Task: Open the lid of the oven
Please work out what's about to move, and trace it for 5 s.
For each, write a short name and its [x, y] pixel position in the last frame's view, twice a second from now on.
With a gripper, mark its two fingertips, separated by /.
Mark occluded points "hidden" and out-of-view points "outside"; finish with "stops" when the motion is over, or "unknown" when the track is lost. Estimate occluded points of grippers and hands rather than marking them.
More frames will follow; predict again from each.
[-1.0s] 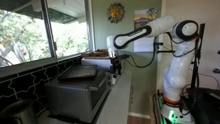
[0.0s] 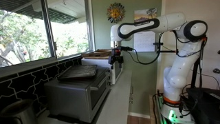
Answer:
toaster oven door: [99, 91] [99, 91] [99, 91] [99, 91] [100, 91] [101, 91] [101, 92] [102, 92] [102, 92] [103, 92] [105, 93]
gripper: [120, 68]/[113, 69] [120, 70]/[110, 71] [117, 75]/[107, 74] [116, 77]/[105, 76] [118, 78]/[108, 78] [121, 78]/[111, 78] [122, 80]/[112, 78] [123, 82]/[113, 79] [122, 82]/[112, 79] [123, 83]/[114, 80] [126, 86]/[117, 82]

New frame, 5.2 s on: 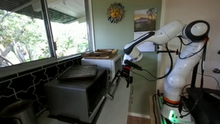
toaster oven door: [106, 93] [107, 94] [107, 94] [109, 96] [110, 99] [112, 105] stops
gripper: [127, 88]/[118, 83] [129, 89]/[119, 85] [128, 89]/[119, 85] [131, 89]/[122, 87] [135, 90]/[126, 91] [137, 89]/[128, 90] [135, 85]/[127, 86] [134, 78]/[127, 80] [129, 72]/[125, 75] [122, 67]/[122, 71] [118, 66]/[120, 70]

